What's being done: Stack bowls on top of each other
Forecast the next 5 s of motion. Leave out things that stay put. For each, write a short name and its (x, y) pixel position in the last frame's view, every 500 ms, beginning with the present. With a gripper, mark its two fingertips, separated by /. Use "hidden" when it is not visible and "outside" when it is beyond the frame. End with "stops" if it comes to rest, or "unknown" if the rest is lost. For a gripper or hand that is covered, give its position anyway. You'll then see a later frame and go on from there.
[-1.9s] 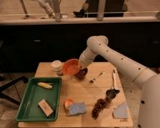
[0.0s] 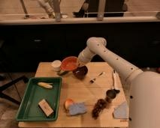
orange bowl: (70, 64) (72, 63) (74, 63) (76, 63) (77, 64) (78, 64) (79, 65) (79, 65) (79, 65) (80, 66) (80, 70)
robot's right gripper: (78, 66)/(77, 65) (79, 65)/(78, 64) (81, 65)/(80, 64) (84, 65)/(83, 65) (85, 66)/(84, 65) (86, 67)/(85, 66) (87, 68)/(86, 67) (87, 68)/(86, 67) (87, 69)/(84, 67) (90, 72)/(82, 64) (92, 72)/(81, 63)

